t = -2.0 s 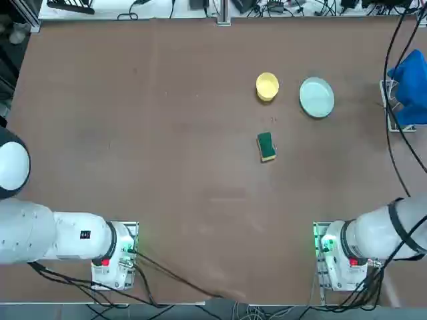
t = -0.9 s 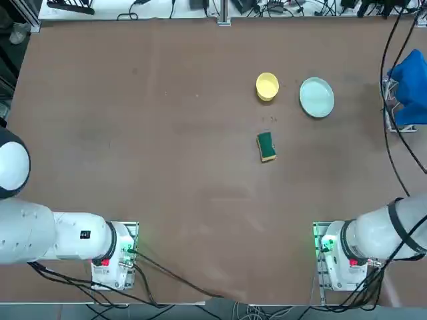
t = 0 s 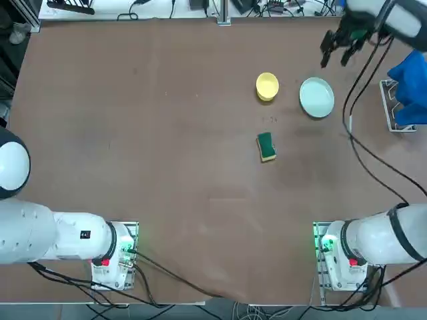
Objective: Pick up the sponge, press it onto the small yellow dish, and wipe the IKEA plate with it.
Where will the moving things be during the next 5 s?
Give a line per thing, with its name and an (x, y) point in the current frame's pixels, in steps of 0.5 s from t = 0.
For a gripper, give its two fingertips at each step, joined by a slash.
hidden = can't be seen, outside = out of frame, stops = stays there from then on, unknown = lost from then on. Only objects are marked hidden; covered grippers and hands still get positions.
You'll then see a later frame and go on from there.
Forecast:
right gripper: (323, 67)/(344, 65) (302, 85)/(322, 84) (284, 99)/(302, 97) (275, 112)/(294, 111) (267, 126)/(285, 124) (259, 140)/(276, 138) (259, 146)/(276, 144) (259, 150)/(275, 148) (260, 151)/(273, 149) (262, 150)/(270, 149) (262, 148)/(270, 147)

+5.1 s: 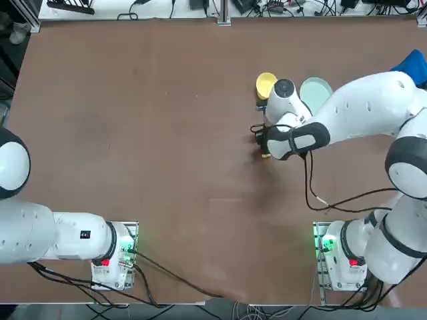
green and yellow sponge: (266, 144) (268, 137) (274, 109) (277, 88) (278, 80) (274, 81) (270, 82) (271, 85) (272, 87) stops
right gripper: (262, 148)/(270, 147) (265, 141)/(272, 139) (270, 112)/(278, 111) (273, 90)/(281, 89) (274, 81)/(282, 81) (270, 82)/(278, 82) (266, 83)/(274, 83) (267, 85)/(275, 86) (268, 88)/(276, 89) stops

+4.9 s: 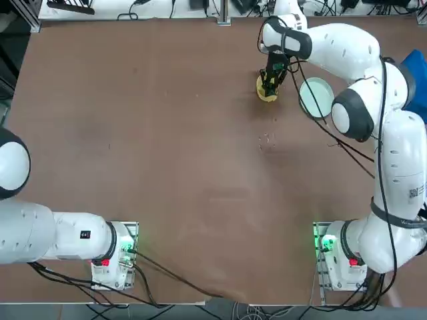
green and yellow sponge: (270, 90) (270, 90) (270, 90) (270, 89) (270, 89) (270, 89) (268, 85) (270, 68) (286, 56) (306, 68) (312, 83)
right gripper: (266, 91)/(274, 91) (266, 91)/(274, 91) (266, 91)/(274, 91) (266, 91)/(274, 91) (266, 90)/(274, 91) (266, 90)/(274, 91) (264, 85)/(272, 86) (266, 69)/(274, 69) (282, 57)/(290, 57) (302, 69)/(310, 69) (309, 85)/(317, 85)

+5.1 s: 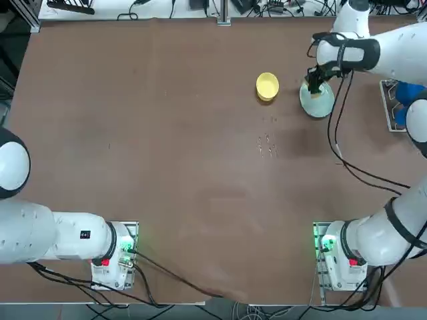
green and yellow sponge: (314, 87) (316, 96) (315, 99) (314, 102) (314, 104) (317, 105) (323, 103) (323, 98) (318, 96) (310, 95) (306, 95)
right gripper: (311, 89)/(318, 89) (313, 98)/(320, 98) (312, 101)/(319, 101) (311, 104)/(318, 103) (311, 106)/(318, 105) (313, 107)/(321, 106) (320, 105)/(327, 105) (319, 100)/(327, 100) (315, 98)/(322, 97) (306, 97)/(314, 96) (302, 97)/(310, 96)

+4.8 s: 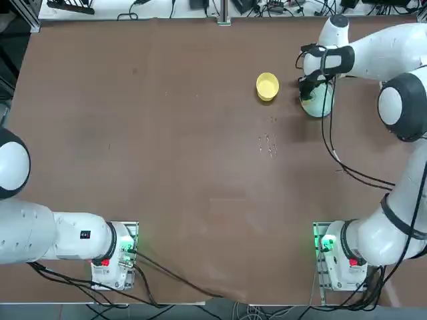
green and yellow sponge: (306, 94) (306, 96) (306, 100) (315, 102) (324, 103) (326, 101) (319, 96) (314, 93) (312, 96) (316, 102) (324, 104)
right gripper: (302, 96)/(310, 95) (302, 98)/(310, 97) (303, 102)/(310, 101) (312, 104)/(319, 103) (321, 105)/(328, 105) (322, 103)/(330, 103) (316, 98)/(323, 97) (310, 95)/(318, 94) (309, 98)/(316, 97) (312, 104)/(320, 103) (321, 106)/(328, 105)

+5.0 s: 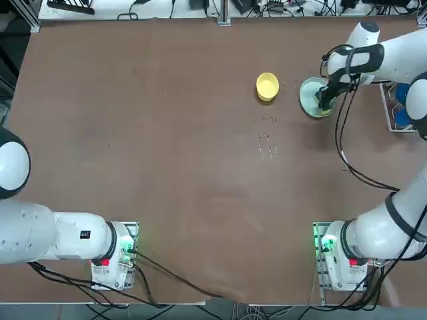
green and yellow sponge: (324, 104) (326, 100) (325, 96) (320, 92) (323, 84) (315, 91) (298, 107) (272, 126) (270, 133) (270, 139) (270, 145)
right gripper: (321, 106)/(328, 105) (323, 102)/(330, 101) (321, 98)/(329, 98) (317, 94)/(324, 93) (319, 86)/(327, 85) (311, 93)/(319, 93) (294, 109)/(302, 109) (268, 129)/(276, 129) (266, 136)/(274, 136) (266, 142)/(274, 142) (266, 148)/(274, 148)

